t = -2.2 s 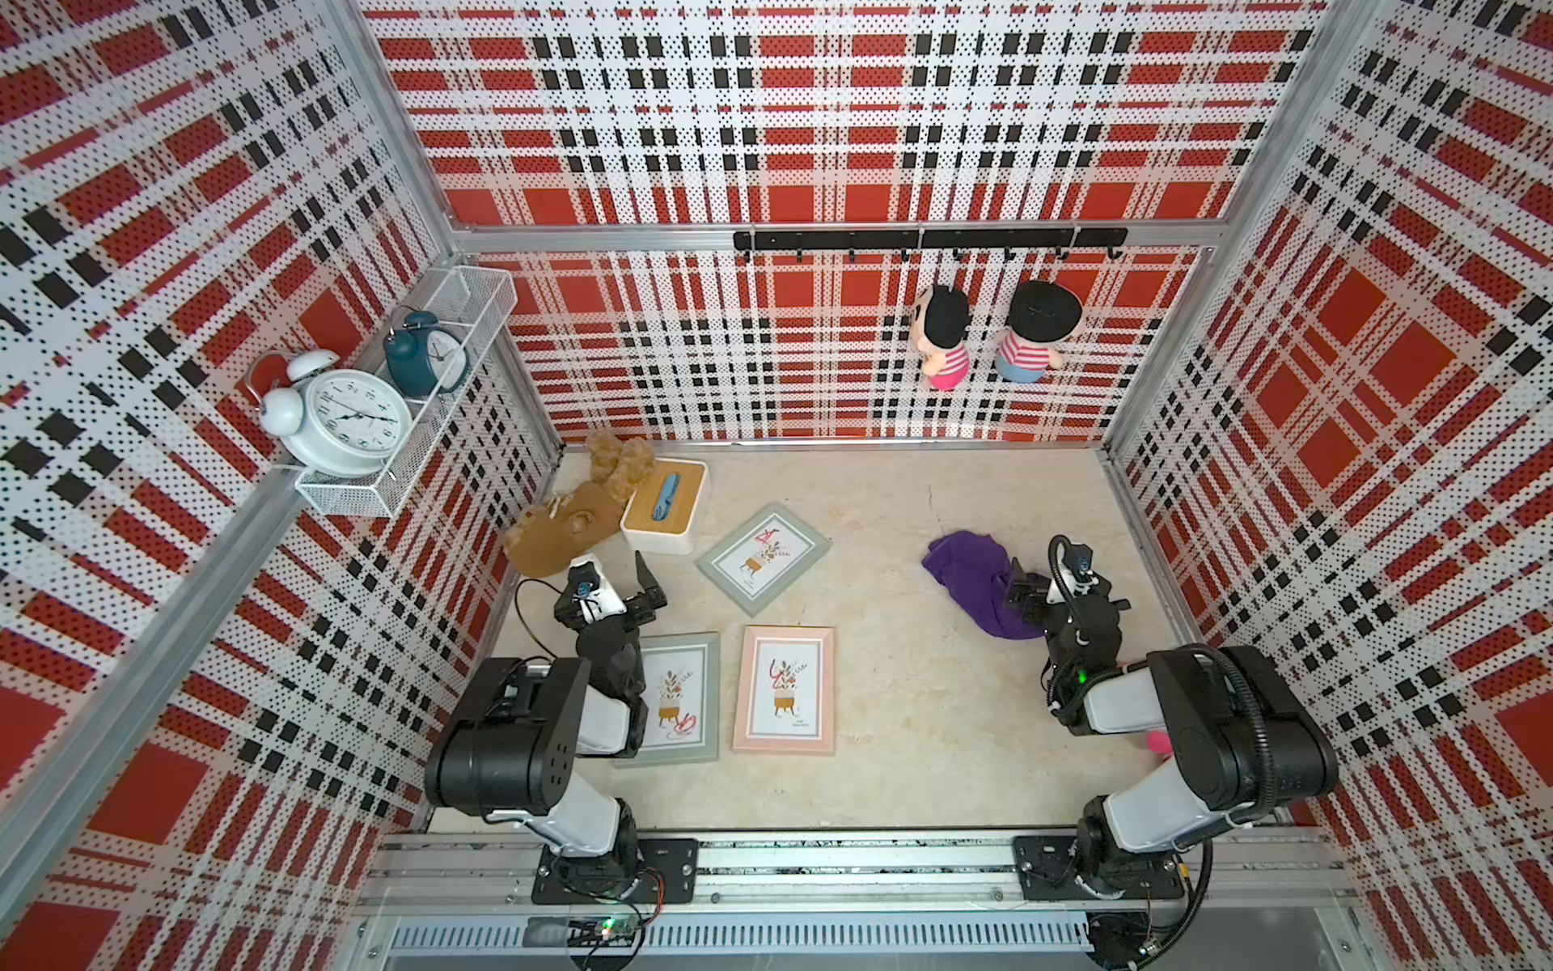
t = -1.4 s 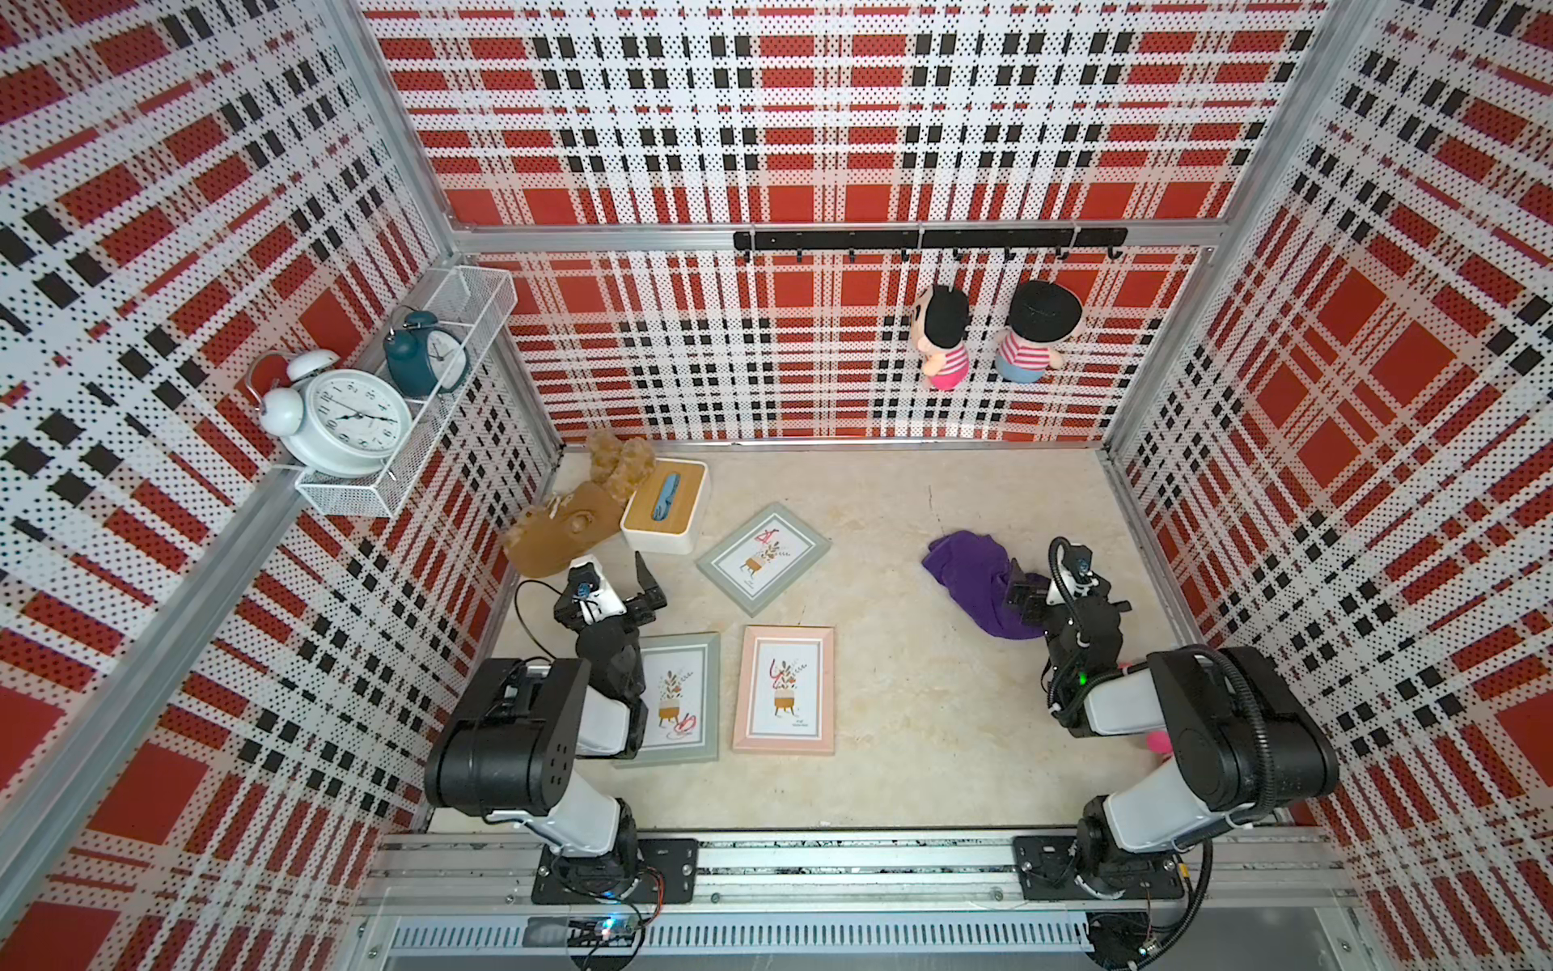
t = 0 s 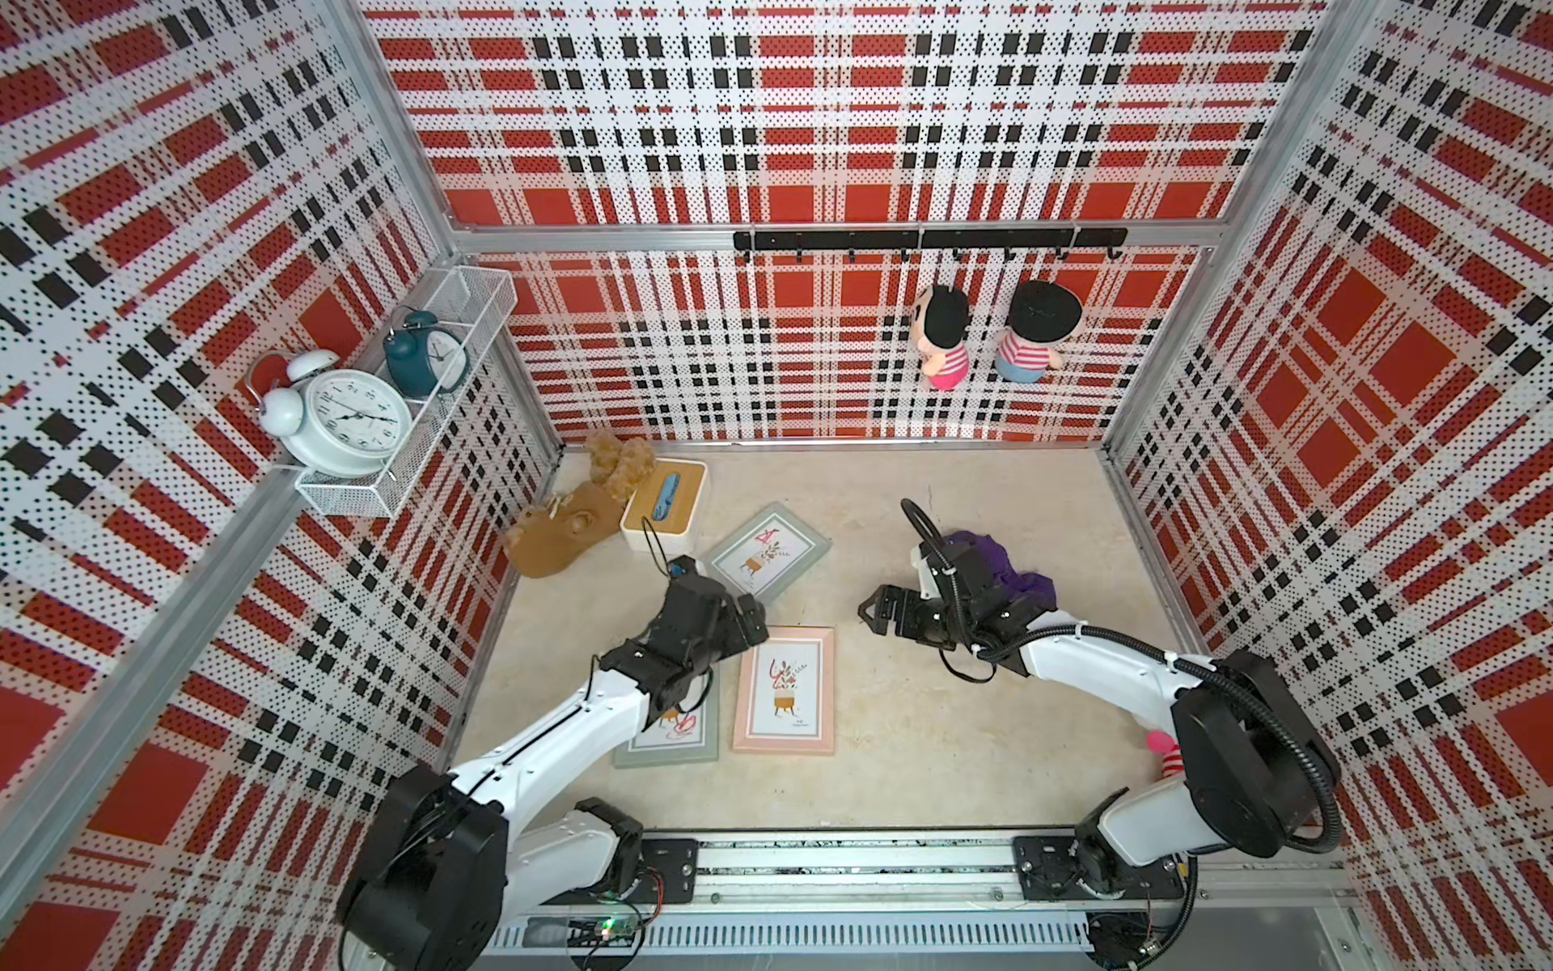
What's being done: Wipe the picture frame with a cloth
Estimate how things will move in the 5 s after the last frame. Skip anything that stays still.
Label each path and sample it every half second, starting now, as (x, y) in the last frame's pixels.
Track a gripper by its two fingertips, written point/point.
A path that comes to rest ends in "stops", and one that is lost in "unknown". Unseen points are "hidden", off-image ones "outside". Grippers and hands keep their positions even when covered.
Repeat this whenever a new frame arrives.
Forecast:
pink picture frame: (784, 689) (784, 689) (804, 672) (842, 634) (859, 629) stops
purple cloth: (990, 585) (990, 585) (990, 585) (990, 585) (991, 585) (993, 586) (987, 586) (947, 583) (912, 583) (912, 594) (907, 627)
robot's left gripper: (706, 626)/(759, 605) (730, 674)/(754, 664) (752, 666)/(763, 661) (796, 621)/(805, 617) (798, 614)/(825, 602) (797, 589)/(822, 577) (799, 589)/(818, 582) (807, 601)/(818, 597) stops
robot's right gripper: (861, 609)/(908, 621) (826, 629)/(859, 636) (817, 645)/(842, 650) (850, 597)/(873, 604) (904, 551)/(958, 560) (966, 575)/(1013, 581) (987, 584)/(992, 586) (919, 570)/(926, 572) (889, 579)/(895, 580) (889, 586)/(895, 586) (893, 632)/(899, 632)

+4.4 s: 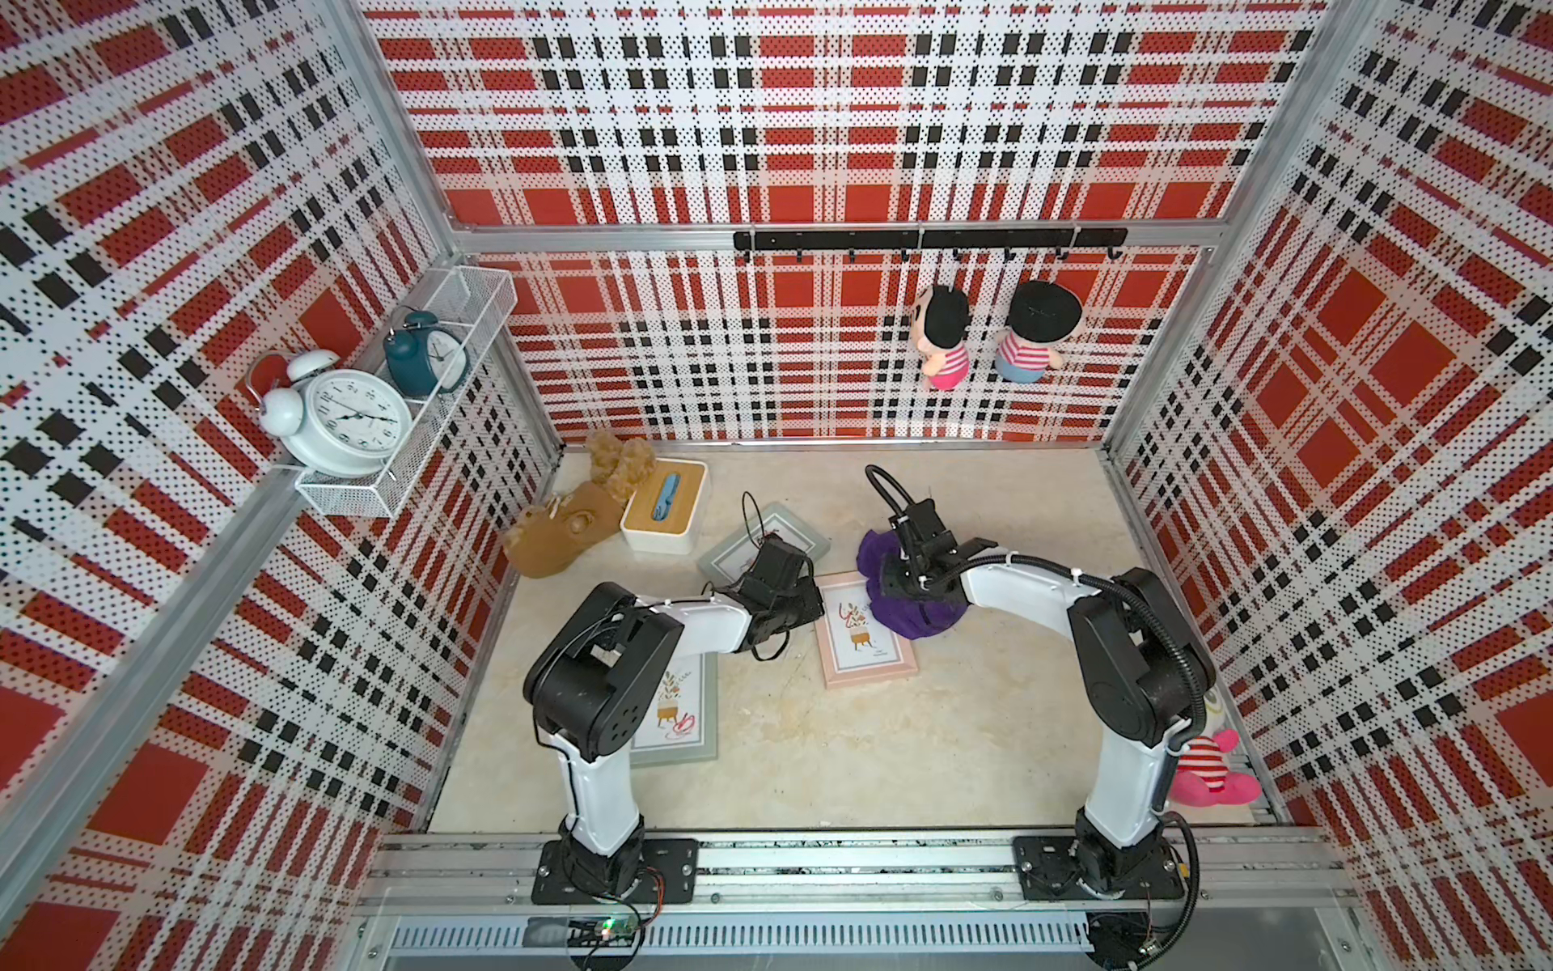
purple cloth: (912, 583) (910, 638) (898, 580) (912, 612) (906, 595) (901, 570) (914, 581) (921, 610) (929, 630) (937, 651) (936, 620)
robot's right gripper: (889, 581)/(895, 582) (894, 635)/(900, 635) (880, 578)/(886, 578) (892, 605)/(899, 606) (900, 622)/(906, 623) (883, 566)/(889, 567) (910, 599)/(916, 600) (896, 621)/(902, 622) (878, 577)/(884, 578) (909, 642)/(915, 644) (928, 564)/(934, 566)

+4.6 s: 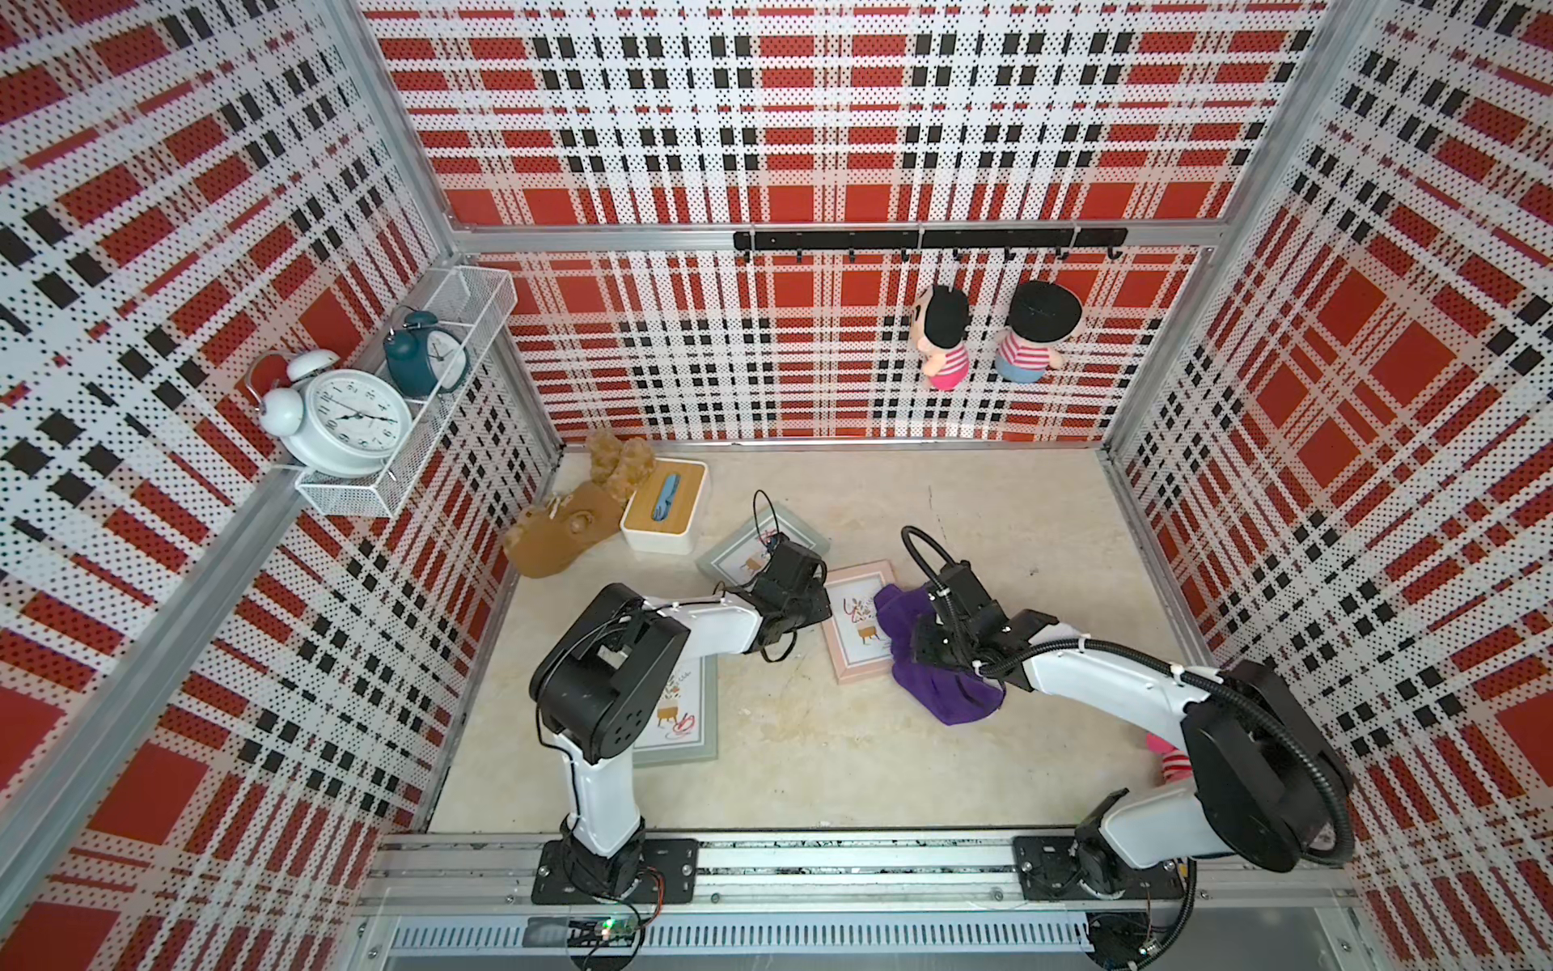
purple cloth: (939, 655) (935, 611) (937, 587) (963, 643) (920, 563) (902, 582) (887, 586) (886, 590) (895, 591) (880, 588) (893, 590)
robot's left gripper: (811, 602)/(824, 598) (799, 604)/(827, 592) (818, 607)/(831, 601) (836, 616)/(846, 613) stops
robot's right gripper: (916, 641)/(923, 642) (922, 559)/(928, 560) (917, 574)/(923, 575) (935, 635)/(942, 636) (903, 549)/(909, 549) (860, 577)/(865, 576) (850, 579)/(855, 578) (910, 587)/(916, 587) (910, 589)/(916, 589) (864, 582)/(870, 581) (850, 579)/(856, 578)

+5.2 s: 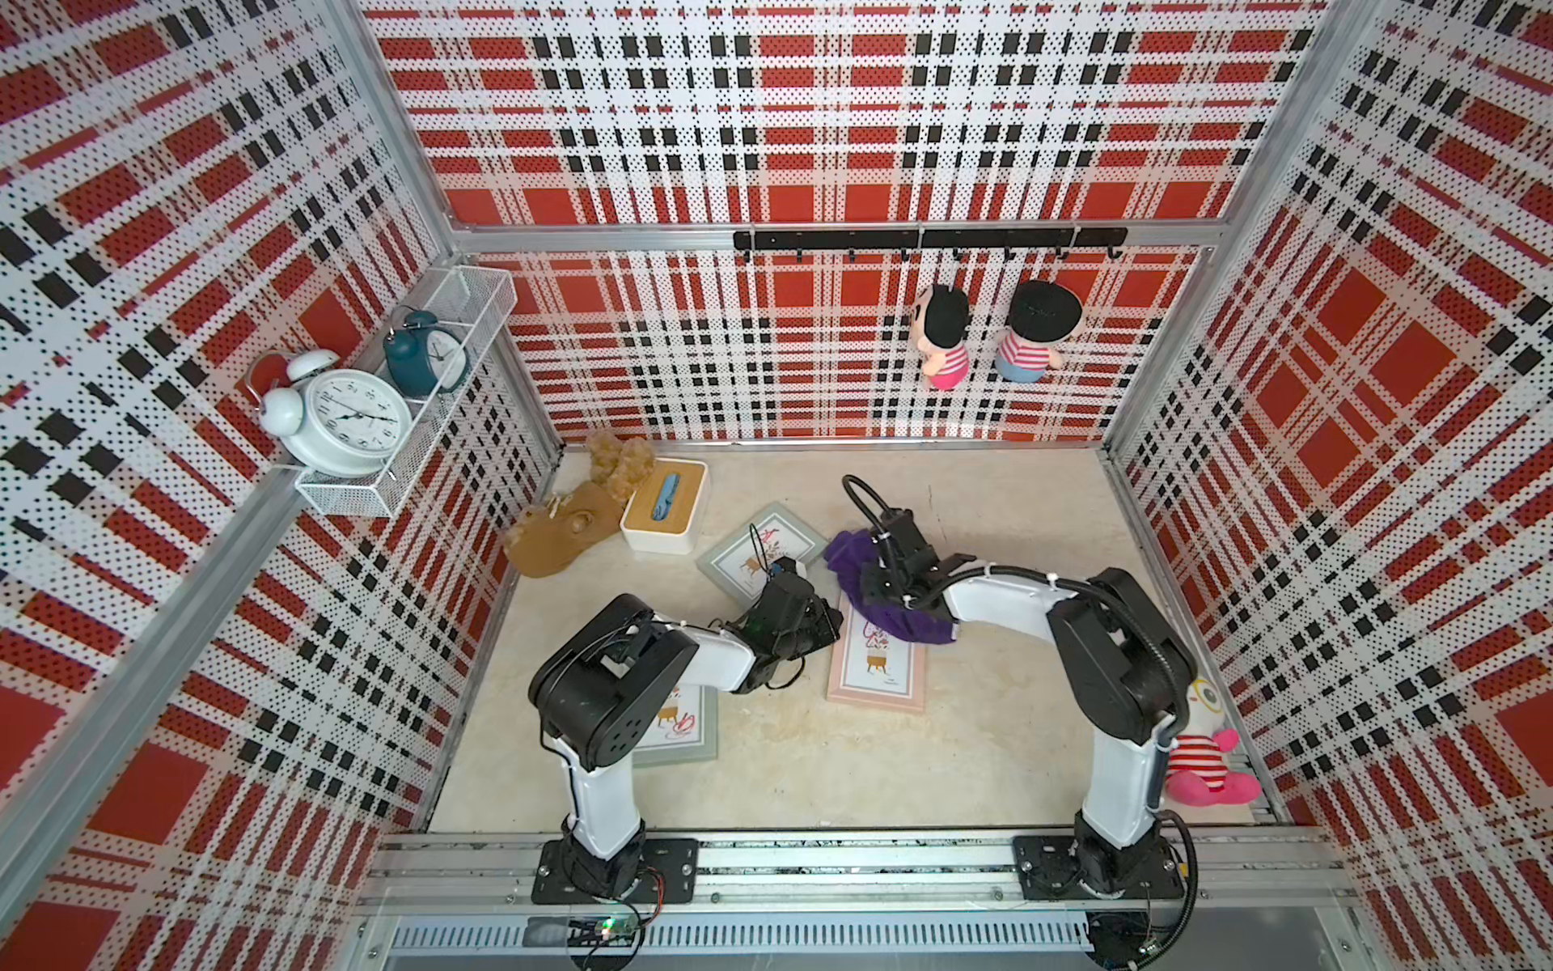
pink picture frame: (878, 648) (878, 648) (878, 649) (878, 634) (878, 610) stops
purple cloth: (888, 590) (947, 602) (982, 622) (965, 613) (956, 585) (975, 611) (935, 661) (919, 672) (913, 670) (899, 665) (919, 657)
robot's right gripper: (872, 582)/(878, 582) (850, 579)/(856, 578) (972, 614)/(979, 615) (934, 616)/(939, 617) (924, 569)/(930, 570) (978, 583)/(985, 584) (915, 653)/(922, 653) (906, 648)/(913, 649) (865, 655)/(870, 656) (896, 647)/(903, 647) (913, 639)/(919, 641)

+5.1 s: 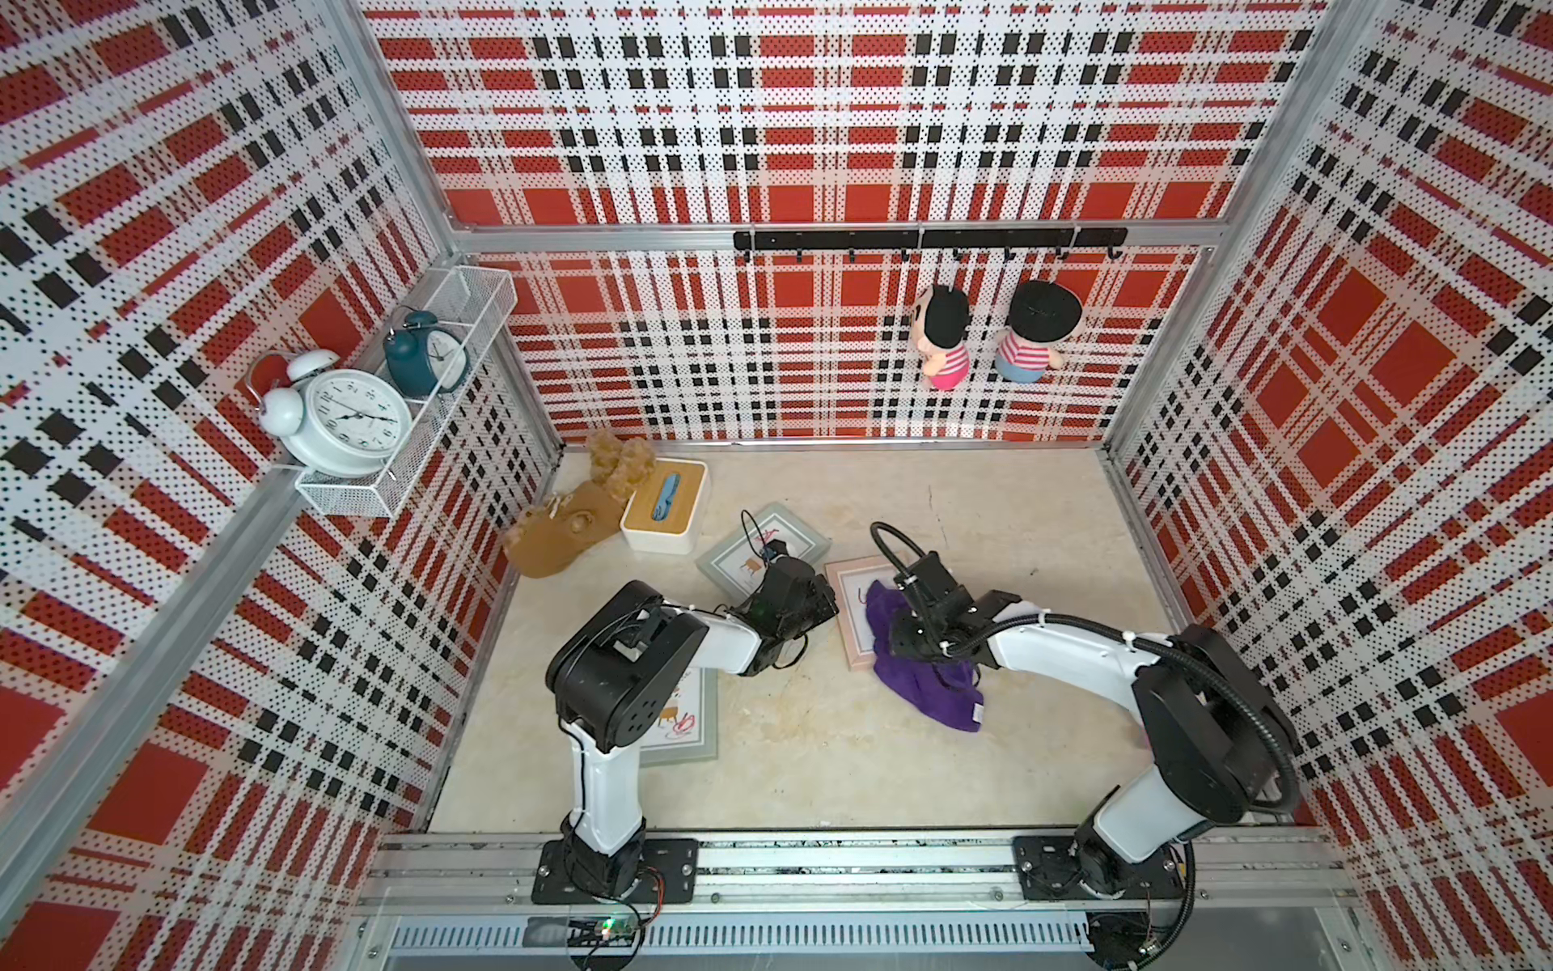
purple cloth: (925, 655) (941, 655) (944, 655) (946, 657) (903, 660) (962, 634) (944, 603) (875, 569) (847, 563) (853, 572) (852, 578)
robot's left gripper: (832, 598)/(833, 597) (832, 598)/(833, 597) (832, 598)/(834, 597) (834, 598)/(835, 597) (834, 598)/(835, 597) (835, 595)/(837, 595) (817, 550)/(846, 535) (809, 538)/(845, 513) (824, 551)/(858, 520) (831, 557)/(864, 532) (838, 545)/(841, 544)
robot's right gripper: (897, 641)/(903, 642) (920, 636)/(926, 637) (913, 638)/(919, 639) (874, 646)/(880, 647) (878, 645)/(884, 646) (974, 629)/(980, 631) (934, 575)/(940, 577) (858, 536)/(863, 537) (832, 550)/(836, 550) (835, 566)/(839, 565) (836, 572)/(860, 562)

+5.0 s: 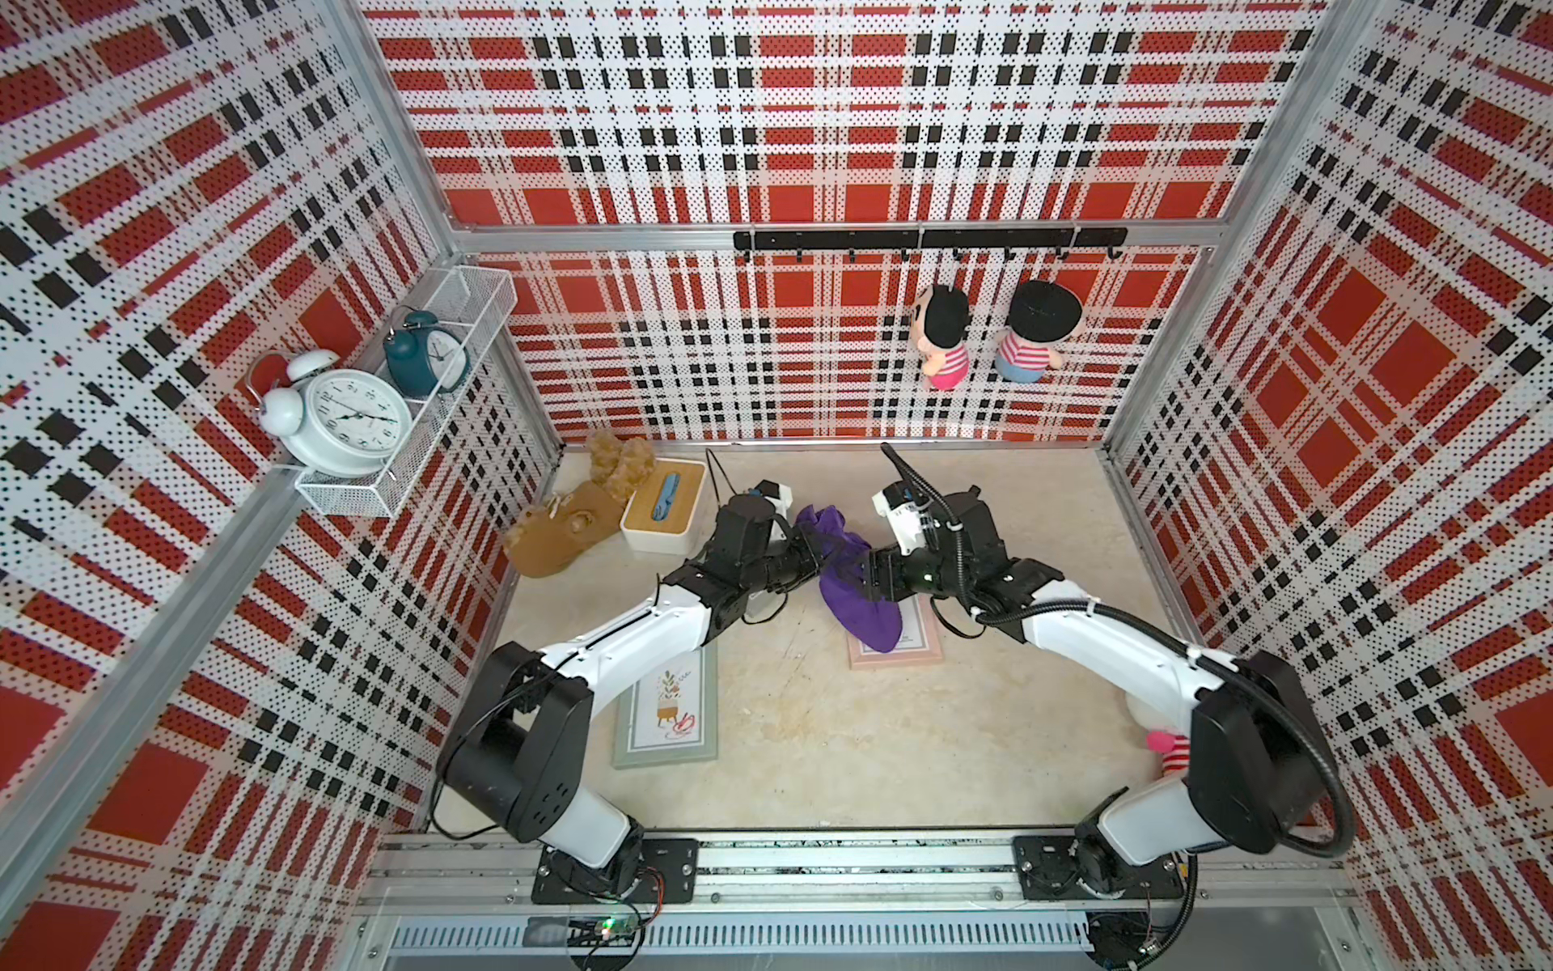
purple cloth: (852, 578) (755, 559) (768, 599) (785, 621) (800, 621) (812, 609) (825, 597) (825, 604) (820, 628) stops
robot's left gripper: (836, 543)/(838, 542) (744, 530)/(751, 527) (773, 569)/(781, 568) (813, 605)/(821, 605) (829, 602)/(837, 602) (858, 572)/(866, 571) (864, 575)/(872, 575) (859, 614)/(867, 614) (848, 567)/(856, 566) (858, 605)/(866, 606) (854, 594)/(862, 594)
robot's right gripper: (838, 570)/(867, 559) (911, 534)/(955, 544) (921, 581)/(945, 588) (919, 592)/(928, 594) (930, 614)/(938, 616) (930, 609)/(937, 610) stops

